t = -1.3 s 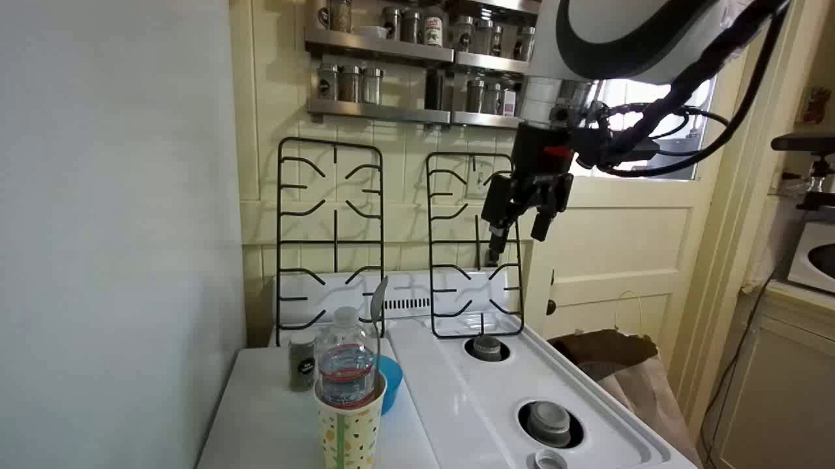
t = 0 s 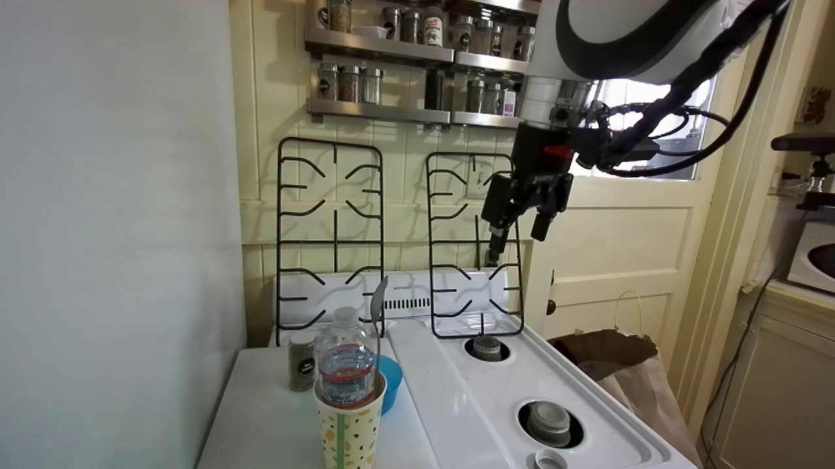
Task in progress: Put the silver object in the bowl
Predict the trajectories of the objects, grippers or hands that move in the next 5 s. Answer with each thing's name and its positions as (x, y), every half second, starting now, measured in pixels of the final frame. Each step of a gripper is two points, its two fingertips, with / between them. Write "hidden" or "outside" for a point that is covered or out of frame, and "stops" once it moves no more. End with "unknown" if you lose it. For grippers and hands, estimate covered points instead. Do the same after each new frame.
gripper: (536, 239)/(498, 251) (536, 239)/(498, 251) (536, 239)/(498, 251) (536, 239)/(498, 251) (536, 239)/(498, 251) (536, 239)/(498, 251) (536, 239)/(498, 251) (536, 239)/(498, 251) (537, 243)/(499, 255) (559, 311)/(518, 323) (552, 318)/(506, 320)

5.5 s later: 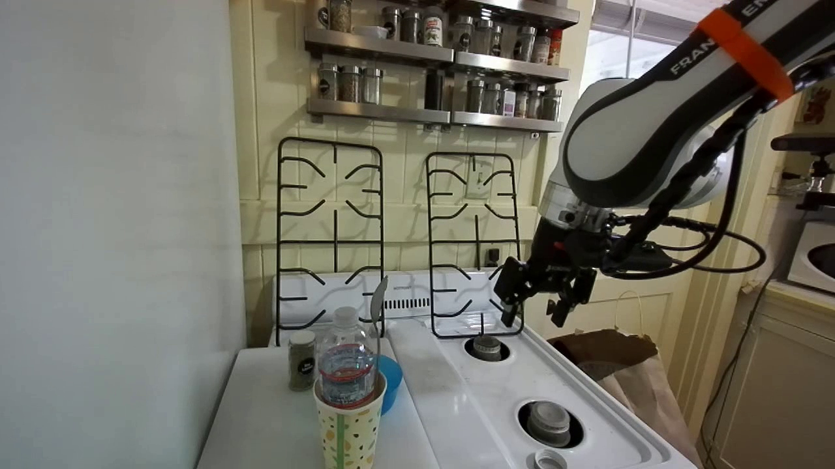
gripper: (554, 325)/(508, 326) (580, 418)/(528, 421) (589, 428)/(535, 434) (585, 428)/(532, 434) (580, 449)/(533, 455) (564, 452)/(517, 456) (550, 460)/(524, 462) (528, 447)/(524, 447) (542, 421)/(522, 422) (565, 441)/(521, 446) (572, 464)/(543, 467)

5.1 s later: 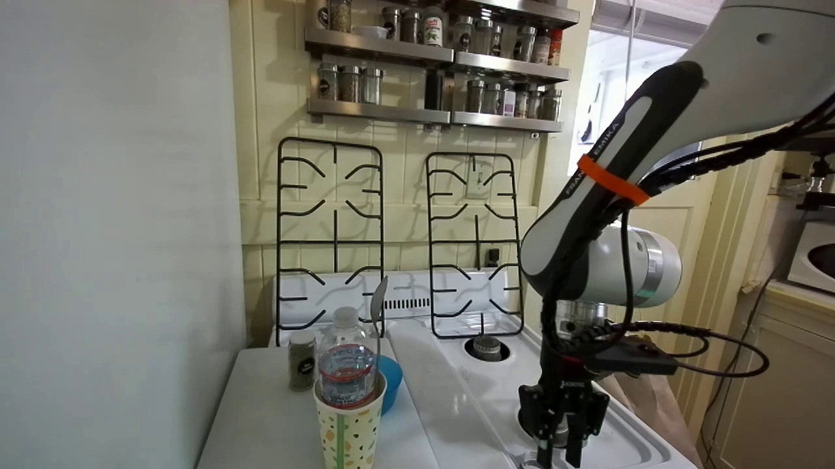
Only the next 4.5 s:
silver round lid: (536, 464) (529, 453) (522, 442) (512, 426) (460, 331) (410, 299) (377, 328) hidden hidden hidden
gripper: (571, 464)/(544, 466) (554, 460)/(535, 461) (543, 464)/(540, 464) (526, 430)/(523, 430) (478, 331)/(476, 331) (412, 296)/(410, 295) (383, 332)/(381, 332) (377, 362)/(363, 358) (397, 341)/(368, 335) (475, 304)/(441, 302)

